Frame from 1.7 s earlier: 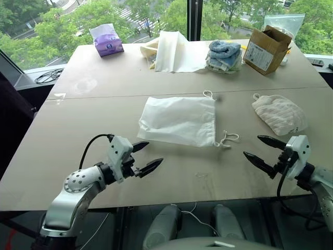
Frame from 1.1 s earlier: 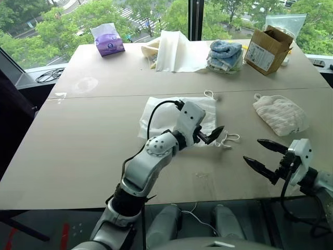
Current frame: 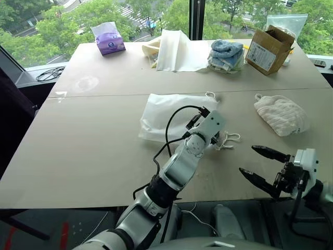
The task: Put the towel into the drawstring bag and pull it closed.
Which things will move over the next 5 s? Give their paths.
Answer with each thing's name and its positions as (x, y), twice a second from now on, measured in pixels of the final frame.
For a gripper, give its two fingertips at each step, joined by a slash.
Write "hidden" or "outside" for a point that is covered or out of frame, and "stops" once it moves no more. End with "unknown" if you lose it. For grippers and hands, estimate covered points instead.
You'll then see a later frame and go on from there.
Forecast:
white drawstring bag: (180, 119) (161, 112) (151, 108) (153, 108) (157, 107) (161, 105) (164, 93) (163, 86) (167, 105) (176, 103) (178, 98)
cream quilted towel: (281, 115) (281, 115) (281, 115) (281, 115) (281, 115) (281, 115) (281, 115) (281, 115) (281, 115) (280, 113) (284, 108)
left gripper: (207, 117)/(220, 130) (178, 110)/(190, 121) (166, 108)/(179, 120) (167, 107)/(178, 118) (170, 106)/(177, 113) (172, 105)/(176, 109) (172, 88)/(175, 90) (170, 79)/(172, 81) (177, 94)/(179, 96) (176, 88)/(178, 90) (175, 83)/(177, 84)
right gripper: (239, 168)/(251, 147) (238, 166)/(251, 145) (240, 167)/(252, 146) (240, 166)/(252, 146) (240, 162)/(252, 142) (239, 159)/(252, 139) (241, 150)/(255, 132) (245, 141)/(262, 125) (254, 135)/(272, 122) (264, 126)/(283, 112) (280, 112)/(291, 104)

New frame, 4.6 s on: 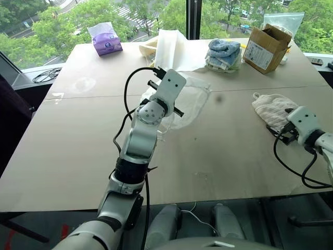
white drawstring bag: (177, 101) (178, 97) (180, 94) (172, 81) (178, 88) (176, 87) (174, 84) (175, 93) (174, 92) (174, 75) (174, 83)
cream quilted towel: (279, 113) (286, 106) (283, 103) (267, 75) (212, 94) (203, 113) (212, 109) (211, 109) (195, 117) (194, 106) (196, 108)
left gripper: (176, 86)/(178, 87) (175, 82)/(177, 83) (176, 78)/(178, 80) (171, 67)/(172, 69) (185, 76)/(186, 78) (190, 84)/(191, 86) (191, 89)/(192, 91) (191, 82)/(192, 84) (194, 89)/(195, 91) (199, 92)/(200, 94) (197, 91)/(198, 93)
right gripper: (266, 124)/(285, 109) (284, 108)/(292, 103) (284, 104)/(287, 102) (285, 76)/(287, 73) (224, 91)/(225, 89) (210, 111)/(211, 108) (219, 107)/(219, 104) (216, 104)/(218, 102) (196, 110)/(197, 108) (197, 105)/(199, 103) (194, 111)/(196, 109)

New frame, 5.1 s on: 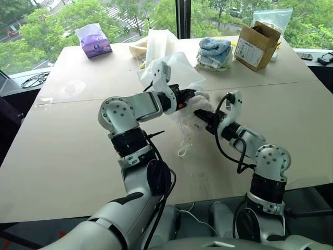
white drawstring bag: (174, 85) (177, 79) (180, 73) (182, 77) (187, 84) (190, 88) (197, 98) (199, 88) (200, 93) (205, 103) (210, 107)
cream quilted towel: (196, 108) (201, 108) (205, 106) (204, 105) (205, 107) (206, 108) (207, 108) (207, 101) (209, 101) (212, 106) (214, 110)
left gripper: (197, 91)/(197, 93) (199, 90)/(200, 92) (203, 91)/(203, 93) (206, 91)/(206, 93) (206, 91)/(207, 93) (205, 90)/(205, 92) (204, 88)/(204, 90) (206, 89)/(206, 91) (206, 85)/(207, 88) (207, 85)/(207, 87) (211, 88)/(211, 90)
right gripper: (194, 113)/(195, 110) (199, 110)/(201, 108) (200, 107)/(203, 105) (194, 104)/(197, 102) (197, 105)/(201, 102) (198, 112)/(205, 107) (199, 114)/(211, 106) (200, 105)/(211, 98) (200, 103)/(213, 95) (214, 108)/(229, 95) (226, 114)/(242, 96)

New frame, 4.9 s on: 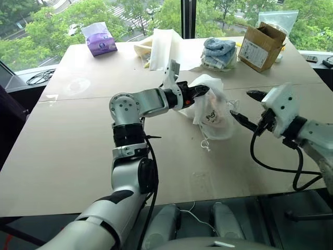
white drawstring bag: (209, 106) (210, 107) (210, 106) (211, 107) (215, 100) (214, 99) (213, 99) (213, 99) (211, 99) (210, 82) (202, 80)
cream quilted towel: (213, 109) (214, 110) (214, 110) (214, 111) (219, 105) (220, 105) (220, 106) (219, 105) (216, 103) (206, 86) (195, 90)
left gripper: (209, 87)/(209, 90) (210, 88)/(210, 90) (209, 87)/(209, 89) (210, 88)/(210, 90) (210, 88)/(212, 91) (201, 127)/(209, 134) (220, 137)/(230, 150) (219, 134)/(231, 146) (196, 124)/(200, 128) (160, 72)/(163, 74) (120, 43)/(124, 44)
right gripper: (229, 110)/(246, 92) (229, 111)/(243, 93) (231, 108)/(243, 89) (232, 98)/(236, 91) (240, 87)/(242, 85) (245, 74)/(247, 72) (242, 74)/(244, 71) (246, 73)/(248, 71) (259, 73)/(261, 70) (287, 66)/(289, 63) (309, 59)/(312, 56)

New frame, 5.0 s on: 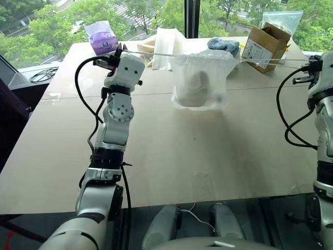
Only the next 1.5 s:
white drawstring bag: (202, 80) (196, 83) (194, 85) (193, 119)
cream quilted towel: (195, 90) (194, 91) (193, 93) (193, 116)
left gripper: (120, 43)/(124, 44) (110, 55)/(113, 55) (166, 103)/(171, 105) (157, 130)/(167, 143)
right gripper: (309, 59)/(312, 56) (323, 60)/(326, 58) (254, 94)/(266, 90) (253, 133)/(265, 121)

